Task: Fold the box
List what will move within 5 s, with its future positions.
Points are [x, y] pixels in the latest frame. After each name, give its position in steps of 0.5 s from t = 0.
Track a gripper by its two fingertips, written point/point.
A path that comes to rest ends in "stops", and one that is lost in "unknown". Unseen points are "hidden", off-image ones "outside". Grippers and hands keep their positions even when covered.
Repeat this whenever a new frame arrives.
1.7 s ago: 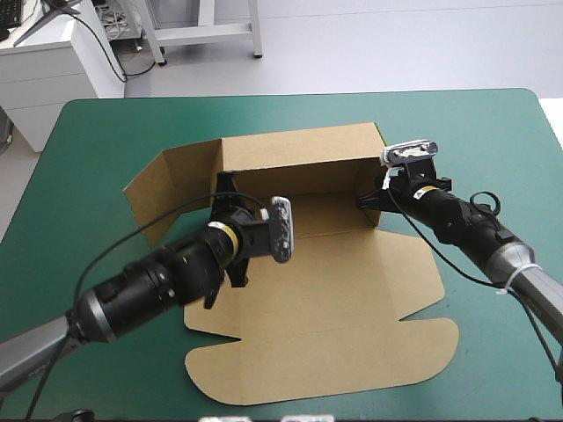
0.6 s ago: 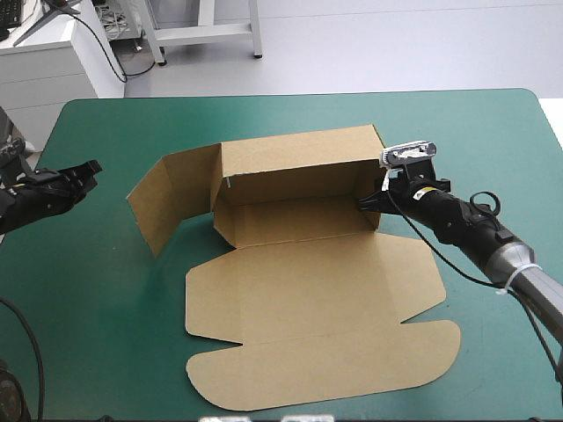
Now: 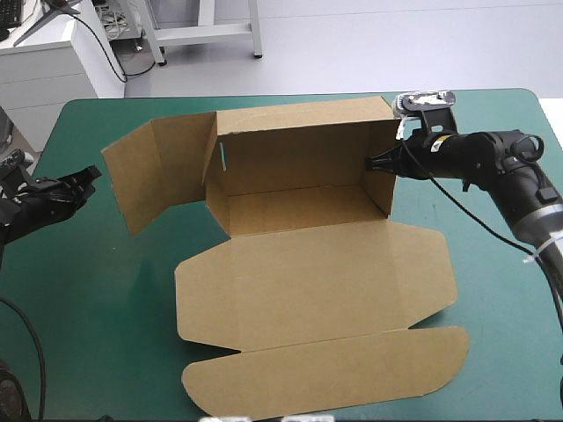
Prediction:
brown cardboard box: [298, 257] [306, 280] [313, 300] [315, 295] [312, 298] [312, 298] [312, 298] [312, 298] [313, 294] [316, 274] [316, 256]
right gripper: [375, 155]/[380, 153] [378, 177]/[383, 176] [379, 197]/[386, 196] [374, 193]/[380, 192] [362, 189]/[394, 180] [370, 168]/[411, 161] [379, 186]/[420, 179] [360, 211]/[400, 204] [367, 212]/[395, 206] [390, 187]/[406, 183] [407, 166]/[413, 164]

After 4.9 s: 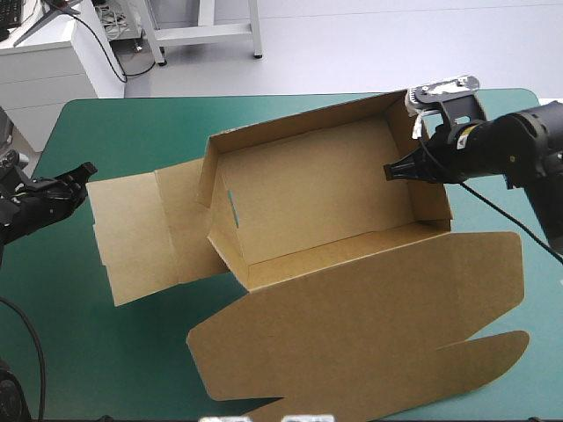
brown cardboard box: [318, 258] [305, 250] [291, 242] [304, 244] [323, 251] [327, 251] [323, 252] [313, 252] [292, 240] [284, 240] [285, 250]
left gripper: [91, 169]/[94, 172] [114, 180]/[116, 183] [136, 190]/[138, 194] [170, 186]/[172, 189] [204, 175]/[204, 180] [226, 171]/[227, 178] [235, 177]/[236, 183] [232, 181]/[235, 186] [220, 166]/[232, 171] [208, 161]/[221, 164] [200, 166]/[209, 168]
right gripper: [408, 167]/[414, 165] [401, 163]/[407, 161] [394, 158]/[400, 156] [388, 155]/[395, 153] [387, 153]/[393, 152] [385, 153]/[391, 152] [378, 153]/[385, 152] [369, 152]/[375, 151] [364, 150]/[370, 149] [366, 156]/[372, 155] [370, 168]/[376, 168]

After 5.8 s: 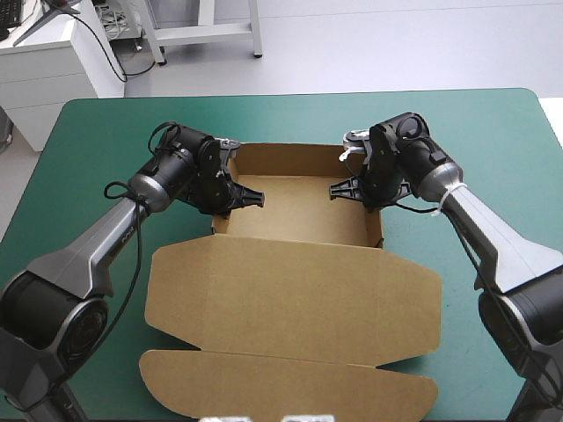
brown cardboard box: [294, 294] [303, 296] [309, 294] [315, 293] [320, 293] [320, 293] [320, 293] [320, 293] [322, 292] [342, 280] [411, 242]
left gripper: [224, 197]/[231, 198] [232, 203]/[239, 204] [234, 206]/[241, 207] [228, 204]/[251, 210] [219, 194]/[255, 203] [201, 150]/[235, 156] [152, 233]/[172, 258] [130, 295]/[138, 315] [129, 320]/[130, 324] [129, 317]/[130, 321] [129, 315]/[130, 319]
right gripper: [368, 204]/[374, 204] [372, 205]/[378, 205] [369, 205]/[376, 204] [356, 197]/[382, 194] [348, 186]/[390, 180] [364, 159]/[404, 154] [367, 178]/[408, 172] [363, 202]/[404, 195] [363, 213]/[395, 209] [393, 195]/[399, 194] [473, 162]/[479, 161]

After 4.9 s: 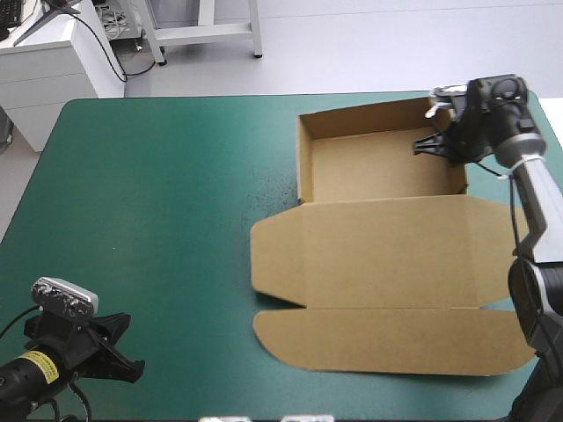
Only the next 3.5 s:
brown cardboard box: [392, 246] [481, 227] [503, 236] [505, 238] stops
right gripper: [449, 160]/[456, 159] [560, 169]/[561, 170] outside outside outside [457, 194]/[494, 183] [461, 270]/[477, 265] [472, 301]/[480, 299]

